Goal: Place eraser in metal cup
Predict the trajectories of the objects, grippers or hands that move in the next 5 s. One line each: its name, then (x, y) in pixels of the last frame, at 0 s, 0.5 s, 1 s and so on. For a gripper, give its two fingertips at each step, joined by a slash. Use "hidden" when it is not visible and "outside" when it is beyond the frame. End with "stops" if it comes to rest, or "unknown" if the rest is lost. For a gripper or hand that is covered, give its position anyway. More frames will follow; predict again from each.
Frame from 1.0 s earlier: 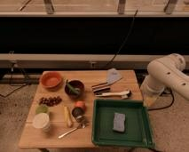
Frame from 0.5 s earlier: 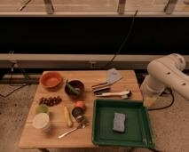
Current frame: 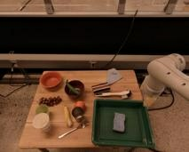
robot's right gripper: (145, 108)/(140, 91) (145, 108)/(140, 91) (145, 108)/(140, 91) (140, 105)/(136, 88) (120, 96)/(116, 81) (108, 94)/(104, 80) (103, 94)/(98, 81) (101, 94)/(96, 81) (101, 95)/(96, 83) (101, 95)/(96, 84) (101, 91)/(99, 88)

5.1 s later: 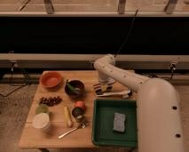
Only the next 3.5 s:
striped eraser: (103, 88) (105, 86) (101, 90) (88, 101) (78, 110) (76, 111) (74, 109) (70, 112)
yellow corn cob: (68, 117) (68, 117) (68, 117) (68, 117) (68, 117) (68, 117) (68, 117) (64, 117)
robot's right gripper: (101, 90)/(100, 88) (104, 87)/(103, 86) (102, 90)/(101, 89) (86, 101)/(85, 100) (78, 112)/(75, 109) (79, 117)/(67, 106) (80, 115)/(64, 100) (87, 115)/(71, 100)

